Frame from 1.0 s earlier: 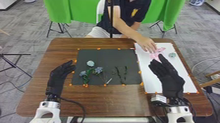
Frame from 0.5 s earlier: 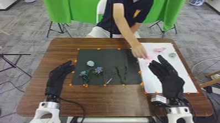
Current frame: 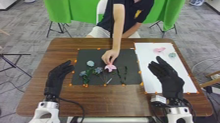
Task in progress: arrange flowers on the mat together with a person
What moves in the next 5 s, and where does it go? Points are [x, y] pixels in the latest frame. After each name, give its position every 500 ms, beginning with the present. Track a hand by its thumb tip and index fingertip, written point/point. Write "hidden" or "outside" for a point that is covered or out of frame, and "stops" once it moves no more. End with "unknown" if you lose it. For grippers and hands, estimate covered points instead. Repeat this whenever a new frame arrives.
pale green round flower: [172, 55] [172, 55] [172, 55] [172, 55] [172, 55] hidden hidden hidden [149, 45] [141, 50] [132, 56]
right robot hand: [149, 66]/[158, 57] [150, 66]/[158, 57] [151, 65]/[158, 57] [162, 55]/[169, 46] [170, 48]/[177, 38] [170, 52]/[174, 45] [170, 57]/[172, 51] [162, 53]/[163, 48] [151, 48]/[151, 43] [141, 52]/[141, 47] [131, 58]/[132, 53]
human hand (person's right) on the left: [111, 64]/[109, 64] [135, 40]/[132, 43] [111, 36]/[112, 39] outside outside outside outside outside outside outside outside

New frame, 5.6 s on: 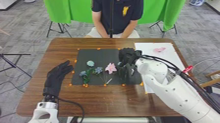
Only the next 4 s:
pink butterfly-shaped flower: [159, 50] [159, 50] [159, 50] [159, 50] [159, 50] [147, 60] [134, 70] stops
right robot hand: [120, 66]/[120, 60] [122, 63]/[121, 58] [136, 56]/[136, 50] [159, 46]/[162, 40] [152, 67]/[160, 58] [153, 66]/[161, 57] stops
human hand (person's right) on the left: outside outside outside outside [141, 36]/[145, 36] [139, 42]/[140, 43] [137, 48]/[135, 51] [134, 11]/[136, 10] outside

